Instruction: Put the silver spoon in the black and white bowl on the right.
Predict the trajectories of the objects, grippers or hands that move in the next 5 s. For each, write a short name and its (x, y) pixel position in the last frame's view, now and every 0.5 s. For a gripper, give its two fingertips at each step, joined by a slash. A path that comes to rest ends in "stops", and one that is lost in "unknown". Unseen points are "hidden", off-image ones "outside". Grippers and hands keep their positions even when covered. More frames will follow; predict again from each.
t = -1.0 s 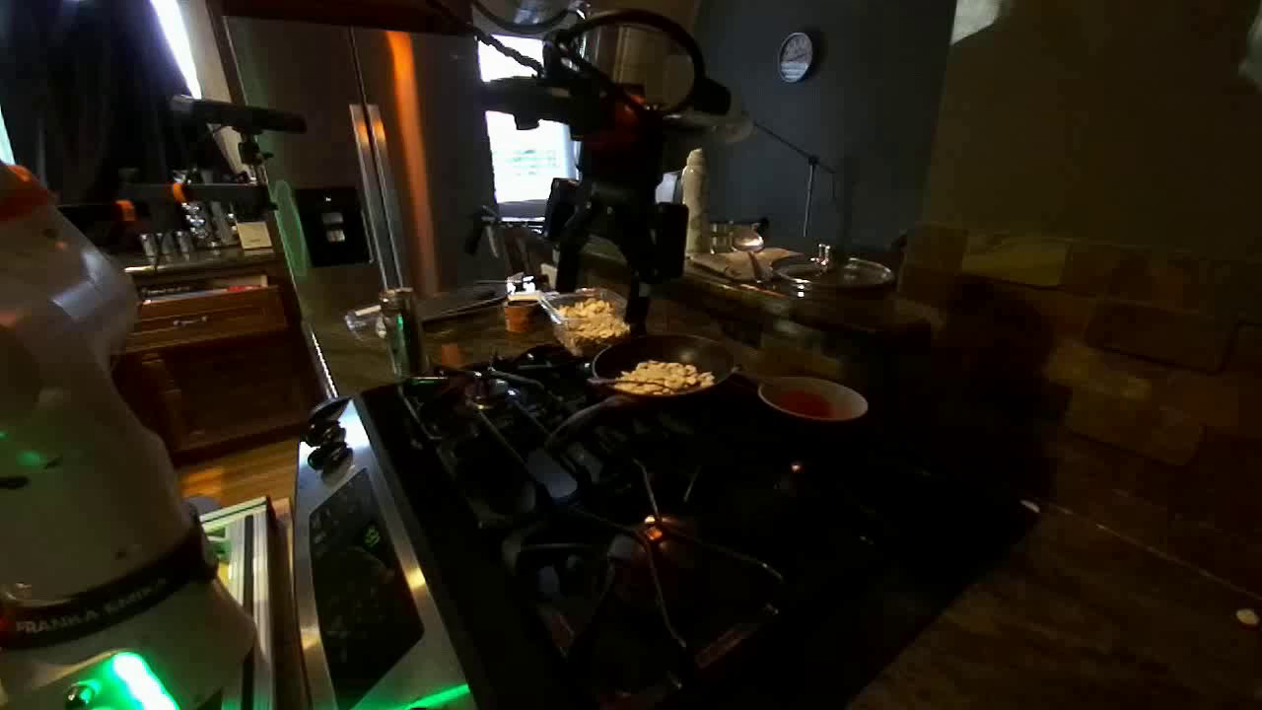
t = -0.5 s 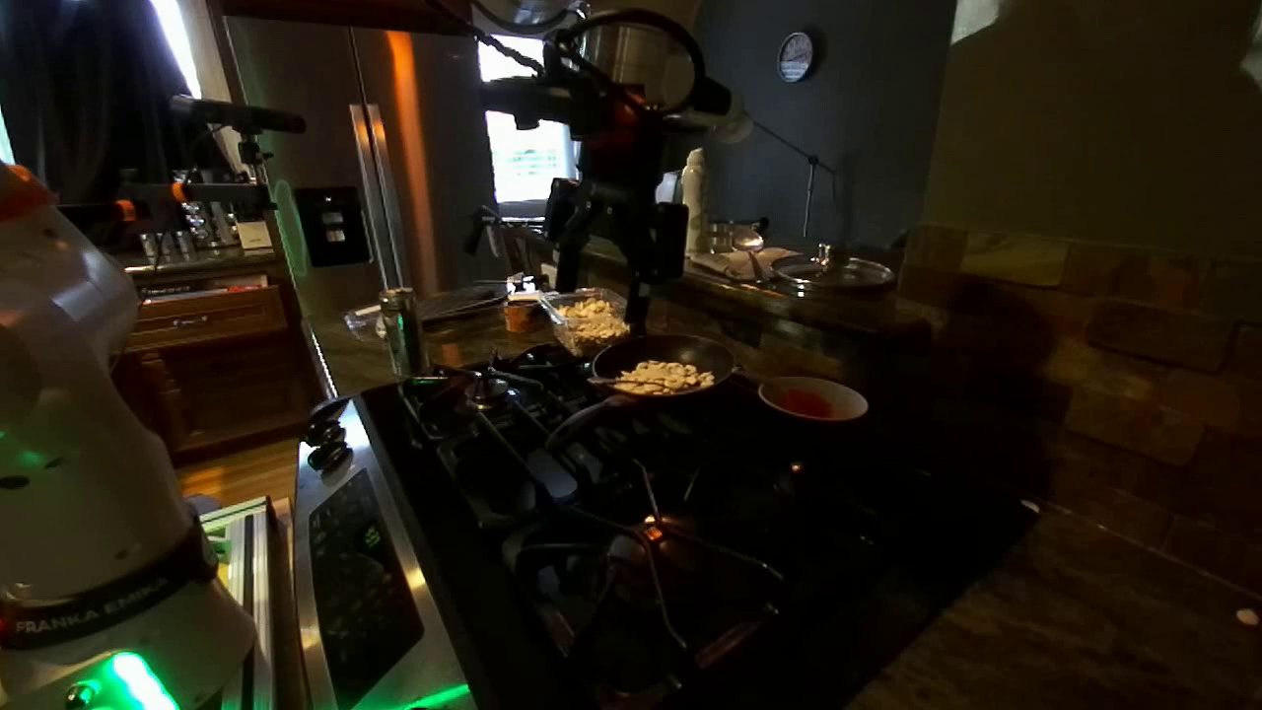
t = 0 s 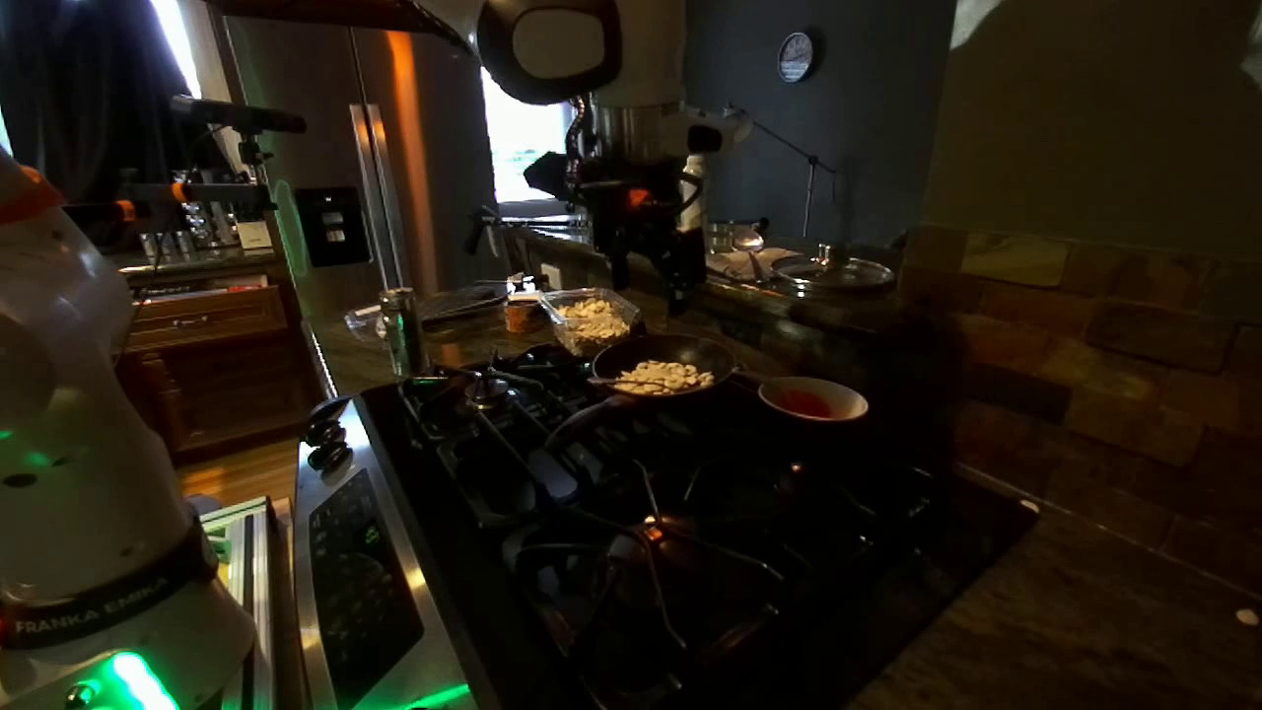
silver spoon: (629, 385) (629, 385) (629, 385) (629, 385) (629, 385) (633, 383) (629, 365) (625, 323) (629, 323) (634, 307) (655, 280)
gripper: (676, 315)/(623, 292) (668, 344)/(620, 318) (664, 378)/(623, 346) (670, 383)/(630, 354) (674, 395)/(645, 375) (666, 394)/(660, 390) (656, 378)/(654, 377) (640, 322)/(637, 321) (630, 300)/(628, 297) (608, 300)/(606, 297) (655, 270)/(652, 269)

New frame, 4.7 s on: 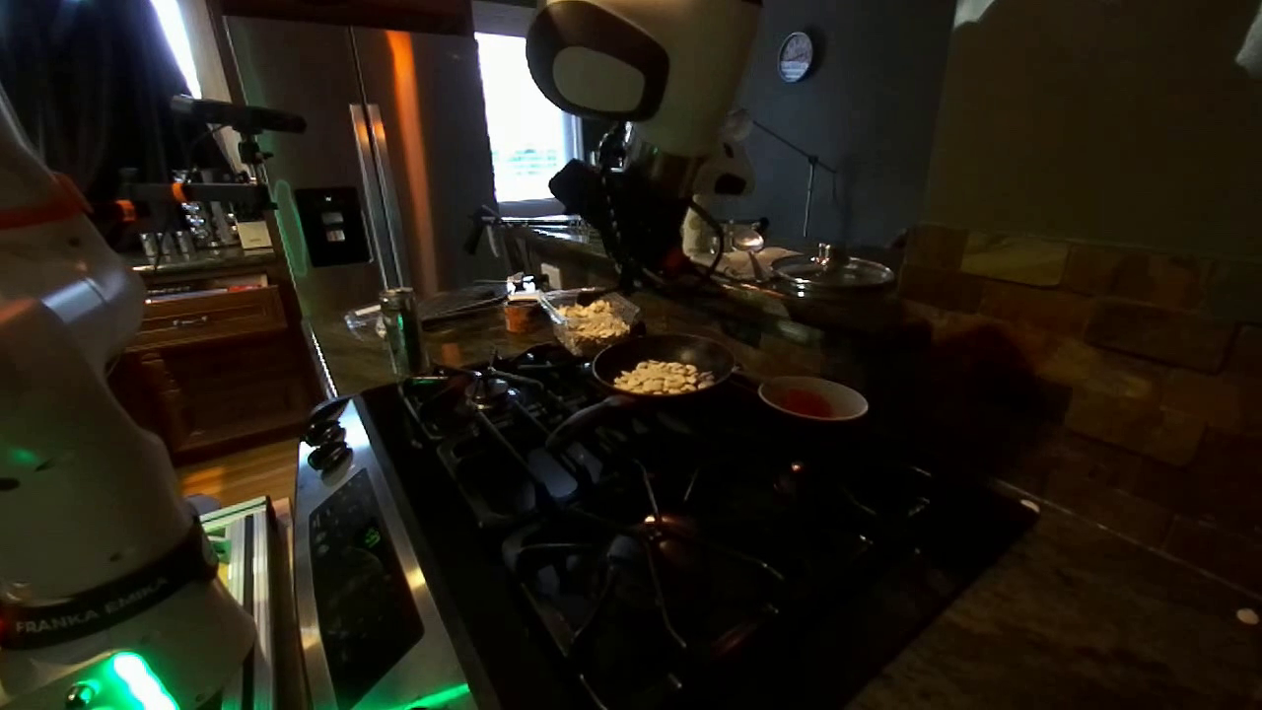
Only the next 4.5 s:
silver spoon: (635, 288) (672, 273) (724, 279) (772, 324) (790, 365) (813, 386) (828, 400) (837, 414) stops
gripper: (626, 295)/(623, 293) (677, 256)/(673, 255) (732, 280)/(728, 280) (786, 333)/(781, 333) (795, 368)/(789, 368) (816, 383)/(811, 383) (832, 393)/(827, 393) (837, 407)/(823, 407) (846, 373)/(782, 375) (735, 338)/(657, 324)

